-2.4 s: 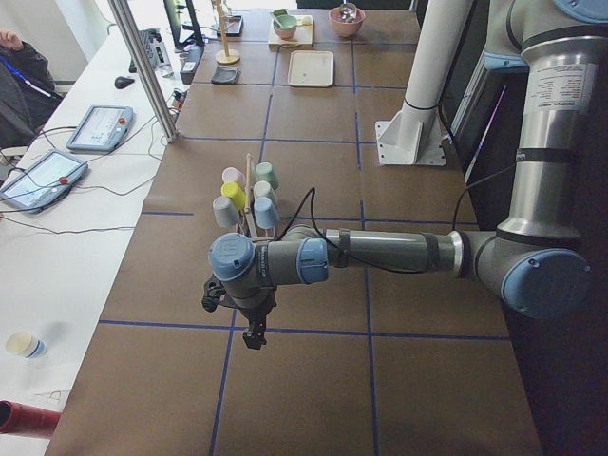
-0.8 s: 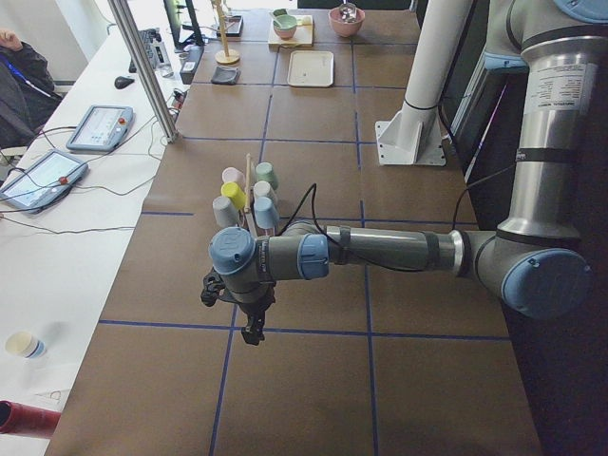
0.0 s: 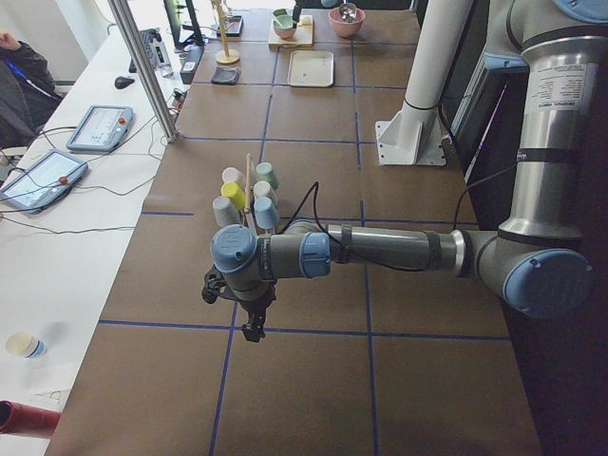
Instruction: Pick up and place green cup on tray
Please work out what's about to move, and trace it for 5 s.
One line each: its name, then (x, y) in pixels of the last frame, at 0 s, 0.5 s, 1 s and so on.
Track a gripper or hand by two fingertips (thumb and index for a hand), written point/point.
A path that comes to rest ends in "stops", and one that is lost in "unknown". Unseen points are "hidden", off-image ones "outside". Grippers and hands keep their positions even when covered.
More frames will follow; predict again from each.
cream rectangular tray: (311, 68) (311, 68) (311, 68) (311, 68) (311, 68) (309, 68) (308, 68) (307, 68) (293, 59) (292, 77) (295, 101)
robot's left gripper: (262, 335)/(272, 301) (261, 334)/(272, 300) (261, 332)/(271, 299) (260, 330)/(271, 296) (259, 328)/(271, 294) stops
robot's right gripper: (296, 31)/(299, 26) (305, 47)/(307, 40) (311, 53)/(312, 46) (314, 57)/(315, 49) (315, 58)/(316, 51) (316, 56)/(316, 55) (316, 55)/(316, 55) (311, 48)/(312, 48) (303, 43)/(303, 42) (296, 53)/(296, 53) (305, 87)/(305, 87)

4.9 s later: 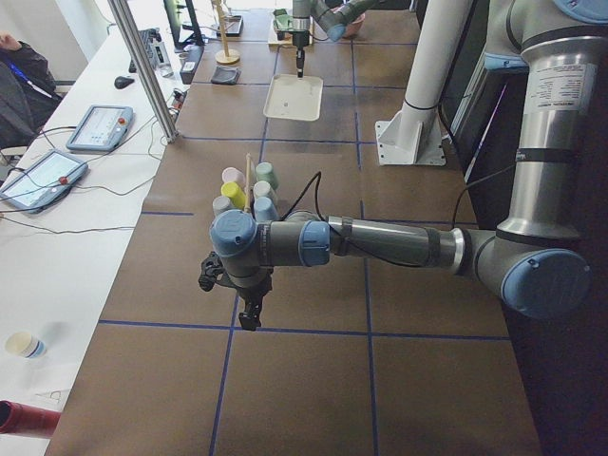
cream rectangular tray: (294, 97) (306, 126) (308, 134) (309, 138) stops
robot's left gripper: (258, 324)/(268, 291) (258, 325)/(268, 292) (258, 325)/(269, 292) (258, 324)/(268, 291) (250, 303)/(263, 272) (246, 243)/(266, 218) (252, 198)/(276, 182) (262, 170)/(288, 164) (276, 151)/(302, 159) (280, 144)/(304, 160) (273, 140)/(293, 158)
robot's right gripper: (302, 82)/(303, 81) (314, 108)/(314, 108) (316, 114)/(316, 114) (315, 115)/(315, 112) (307, 101)/(309, 94) (298, 85)/(302, 77) (294, 71)/(297, 63) (291, 58)/(293, 50) (291, 53)/(291, 43) stops

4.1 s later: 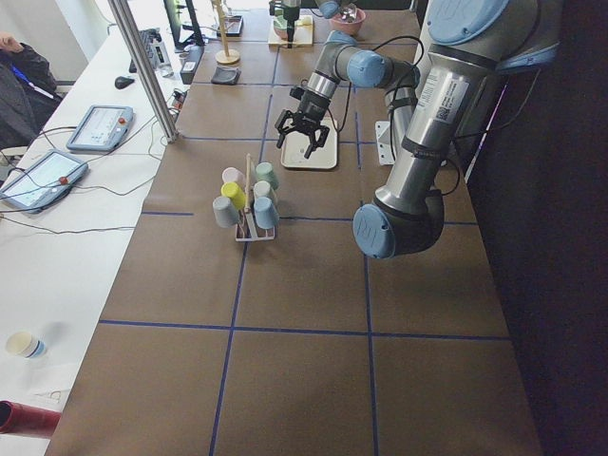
robot's left gripper: (279, 150)/(304, 159) (277, 143)/(301, 160) (274, 141)/(293, 159) (277, 148)/(293, 164) (274, 153)/(288, 167) (271, 159)/(284, 173) (264, 165)/(277, 179) (258, 171)/(271, 185) (257, 174)/(270, 188) (257, 175)/(268, 187) (255, 174)/(264, 185)

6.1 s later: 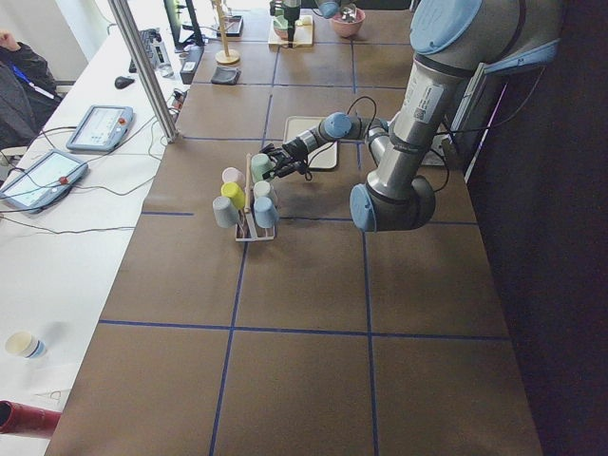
green cup: (262, 167) (263, 165) (264, 157) (265, 144) (267, 132) (278, 127) (288, 122) (291, 114) (290, 112) (295, 113) (298, 117)
person's hand: (10, 37)/(18, 48) (10, 37)/(18, 48) (9, 36)/(14, 43) (7, 33)/(8, 33) (6, 30)/(2, 24) (7, 31)/(2, 26) stops
robot's left gripper: (253, 168)/(263, 178) (255, 165)/(264, 176) (255, 160)/(265, 171) (256, 152)/(266, 163) (258, 128)/(268, 142) (267, 124)/(280, 139) (279, 121)/(293, 129) (281, 115)/(293, 117) (281, 116)/(293, 112) (286, 120)/(297, 113) (297, 127)/(308, 119)

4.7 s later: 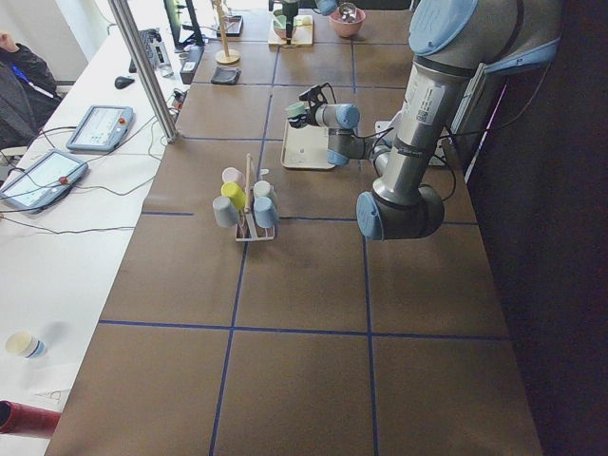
green cup: (296, 114) (299, 118) (301, 122) (303, 125) stops
robot's left gripper: (290, 120)/(301, 113) (298, 128)/(309, 120) (297, 128)/(308, 120) (297, 131)/(308, 123) (297, 131)/(308, 123) (297, 131)/(308, 123) (297, 130)/(309, 121) (295, 128)/(310, 117) (282, 109)/(298, 98) (255, 96)/(273, 84) (209, 125)/(229, 107)

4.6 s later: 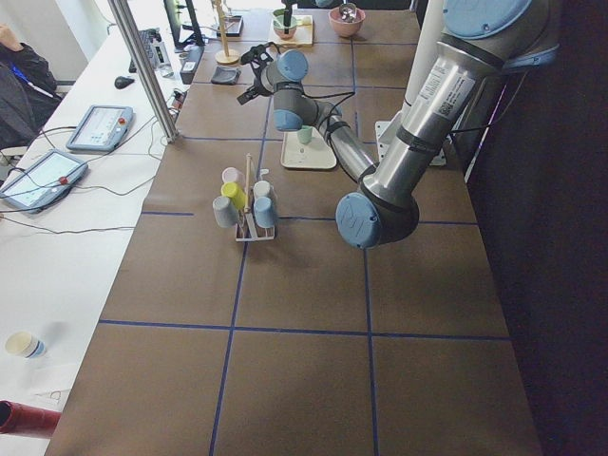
person's hand: (5, 31)/(0, 27) (7, 27)/(3, 20) (9, 24)/(5, 16) (10, 23)/(7, 13) (10, 22)/(8, 11) (8, 25)/(5, 16) (5, 30)/(0, 25) stops
robot's left gripper: (243, 101)/(262, 88) (196, 145)/(216, 124) (176, 239)/(196, 211) (219, 323)/(234, 290) (244, 346)/(254, 311) (251, 350)/(262, 314) (264, 340)/(271, 304) (267, 336)/(275, 301) (264, 350)/(272, 314) (261, 353)/(270, 318) (260, 352)/(269, 317)
robot's right gripper: (289, 38)/(290, 31) (287, 35)/(289, 28) (285, 32)/(288, 25) (285, 25)/(286, 18) (288, 13)/(287, 6) (296, 4)/outside (298, 3)/outside (300, 4)/outside stops

